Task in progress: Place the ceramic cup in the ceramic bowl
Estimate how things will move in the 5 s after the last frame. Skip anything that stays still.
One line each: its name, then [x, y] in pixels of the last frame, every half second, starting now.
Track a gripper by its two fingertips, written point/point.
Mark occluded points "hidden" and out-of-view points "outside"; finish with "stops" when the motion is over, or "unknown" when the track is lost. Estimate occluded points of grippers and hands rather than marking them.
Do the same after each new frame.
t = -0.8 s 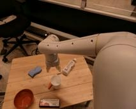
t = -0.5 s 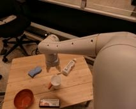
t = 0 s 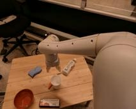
white ceramic cup: [56, 82] [56, 82] [56, 82] [56, 82] [56, 82] [57, 82] [56, 82] [55, 81] [48, 78] [35, 79] [26, 85]
robot's right gripper: [47, 72]/[60, 70] [47, 72]/[60, 70] [47, 72]/[60, 70] [46, 72]/[60, 71] [44, 76]/[58, 75] [43, 82]/[56, 79] [45, 85]/[56, 82] [51, 83]/[53, 82] [43, 80]/[44, 79] [27, 83]/[28, 82] [17, 91]/[18, 90]

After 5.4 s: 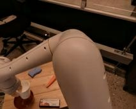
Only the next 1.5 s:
white ceramic cup: [24, 89] [25, 91] [25, 94] [23, 98]
robot's right gripper: [17, 96]/[18, 95] [15, 102]/[22, 93] outside/[25, 92] [10, 108]/[24, 90]

